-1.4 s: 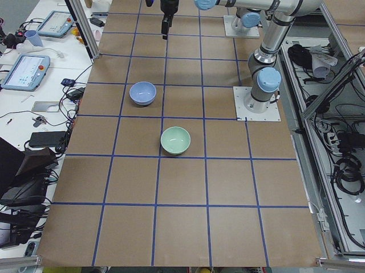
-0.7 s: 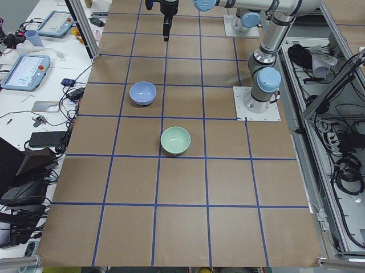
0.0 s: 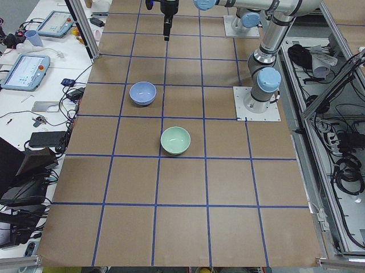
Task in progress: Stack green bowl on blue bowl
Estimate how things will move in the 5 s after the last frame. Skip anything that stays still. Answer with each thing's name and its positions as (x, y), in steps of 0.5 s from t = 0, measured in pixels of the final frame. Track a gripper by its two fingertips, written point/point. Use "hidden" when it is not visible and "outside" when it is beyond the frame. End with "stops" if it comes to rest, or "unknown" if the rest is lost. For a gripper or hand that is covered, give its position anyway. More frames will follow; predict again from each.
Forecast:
robot's left gripper: (167, 41)/(169, 29) (167, 42)/(169, 29) (167, 43)/(169, 31) (167, 65)/(166, 51) (168, 93)/(166, 79) (168, 123)/(168, 108) (169, 149)/(171, 133) (171, 159)/(174, 143) (172, 162)/(176, 146) (175, 163)/(178, 147) (177, 162)/(179, 147)

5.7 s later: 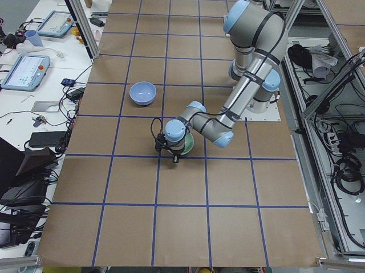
green bowl: (179, 142) (179, 140) (179, 139) (179, 139) (178, 138) (175, 135) (169, 122) (162, 107) (154, 95) (146, 82) (144, 81)
robot's left gripper: (178, 156)/(179, 154) (179, 155)/(179, 152) (178, 154)/(178, 152) (178, 154)/(178, 152) (177, 153)/(177, 152) (174, 149)/(174, 148) (170, 140)/(170, 138) (161, 118)/(161, 117) (151, 101)/(151, 100) (146, 94)/(146, 93) (141, 95)/(141, 94)

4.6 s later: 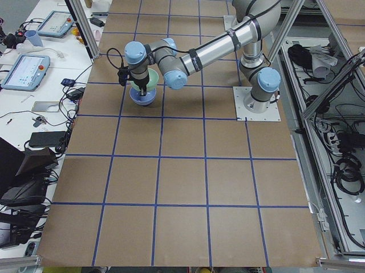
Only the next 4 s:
green bowl: (145, 80) (144, 82) (143, 84) (143, 87) (143, 92) stops
robot's left gripper: (145, 94)/(145, 93) (141, 96)/(141, 95) (143, 97)/(143, 96) (143, 98)/(143, 97) (143, 101)/(143, 93) (144, 95)/(144, 81) (152, 69)/(154, 57) (165, 45)/(168, 33) (168, 41)/(171, 29)

